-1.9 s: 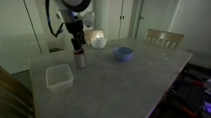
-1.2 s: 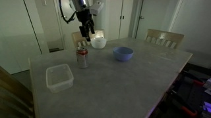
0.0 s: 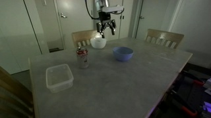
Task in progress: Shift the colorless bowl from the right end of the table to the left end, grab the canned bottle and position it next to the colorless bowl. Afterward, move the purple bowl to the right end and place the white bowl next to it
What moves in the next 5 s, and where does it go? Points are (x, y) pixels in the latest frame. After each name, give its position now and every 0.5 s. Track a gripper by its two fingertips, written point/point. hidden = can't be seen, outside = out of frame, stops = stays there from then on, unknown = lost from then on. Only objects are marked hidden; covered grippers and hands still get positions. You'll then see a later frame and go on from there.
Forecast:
purple bowl: (123, 54) (123, 54) (123, 54) (123, 54) (123, 54) (123, 54) (122, 55) (123, 53) (131, 49) (139, 46) (146, 44)
gripper: (113, 35)/(104, 38) (122, 37)/(114, 39) (126, 41)/(120, 42) (127, 44)/(121, 47) (130, 47)/(124, 49) (131, 50)/(128, 51) (128, 53)/(128, 53) (129, 50)/(129, 50) (137, 45)/(137, 45) (150, 44)/(149, 44) (155, 43)/(154, 43)

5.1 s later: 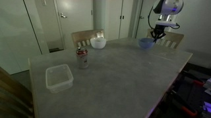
purple bowl: (146, 43) (152, 43) (158, 42) (153, 40) (152, 41) (151, 42) stops
gripper: (155, 43)/(155, 43) (159, 42)/(158, 42) (166, 44)/(165, 44) (159, 42)/(158, 42) (159, 42)/(159, 42) (159, 43)/(159, 43) (158, 43)/(157, 43) (161, 42)/(155, 41) (156, 37)/(147, 36) (147, 35)/(138, 35) (138, 35)/(129, 35)

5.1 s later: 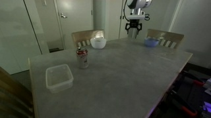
white bowl: (98, 43) (98, 43) (98, 43) (98, 43) (98, 43) (99, 43) (99, 43) (100, 43) (103, 42) (111, 41) (116, 40)
gripper: (137, 35)/(129, 35) (129, 33)/(120, 32) (121, 34)/(112, 33) (115, 36)/(106, 35) (112, 40)/(103, 39) (112, 43)/(104, 43) (109, 43)/(105, 43) (108, 42)/(108, 42) (111, 41)/(111, 41) (120, 39)/(119, 39) (126, 36)/(125, 36)

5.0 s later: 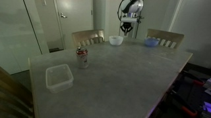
white bowl: (116, 40) (116, 41) (116, 41) (116, 41) (116, 41) (116, 41) (116, 41) (118, 41) (120, 41) (124, 40) (130, 38)
gripper: (126, 36)/(125, 36) (134, 35)/(133, 35) (135, 38)/(133, 38) (129, 36)/(123, 34) (126, 38)/(118, 35) (126, 42)/(119, 40) (124, 44)/(121, 43) (124, 44)/(123, 43) (127, 43)/(126, 43) (131, 42)/(130, 41) (137, 39)/(136, 39)

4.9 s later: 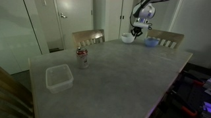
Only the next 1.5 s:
white bowl: (128, 38) (135, 38) (139, 39) (139, 40)
gripper: (135, 40)/(134, 39) (142, 40)/(142, 40) (146, 41)/(145, 41) (147, 41)/(144, 40)

